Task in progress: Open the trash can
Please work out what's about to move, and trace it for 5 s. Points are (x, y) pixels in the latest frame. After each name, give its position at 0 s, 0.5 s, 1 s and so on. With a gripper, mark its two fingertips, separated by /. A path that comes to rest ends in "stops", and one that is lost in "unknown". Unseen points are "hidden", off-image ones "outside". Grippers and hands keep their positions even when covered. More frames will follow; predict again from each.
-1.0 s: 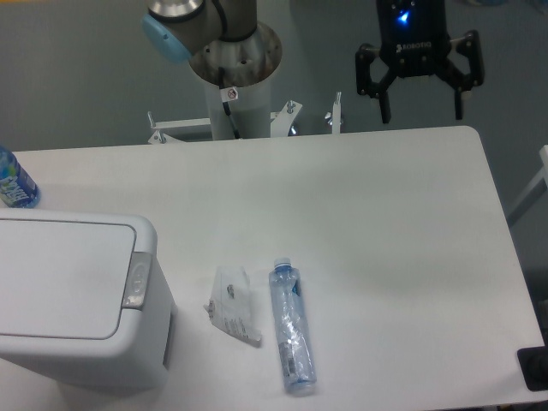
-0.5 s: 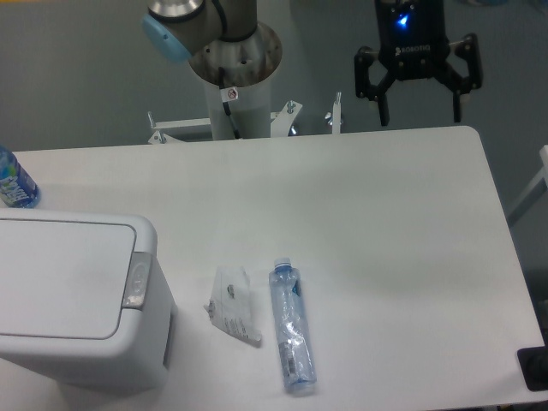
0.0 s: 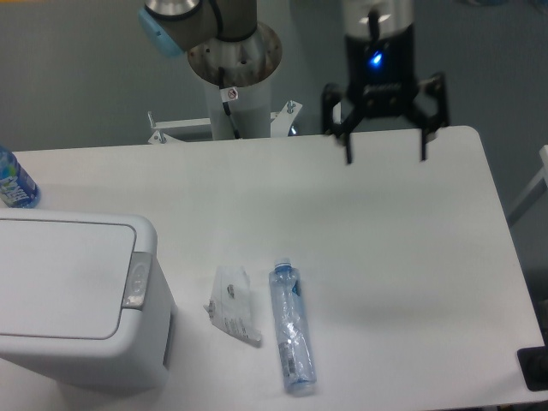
gripper: (409, 177)/(340, 181) (312, 231)/(246, 224) (272, 264)/(205, 254) (244, 288)/(175, 274) (226, 301)/(156, 285) (214, 309)/(144, 292) (207, 310)/(138, 293) stops

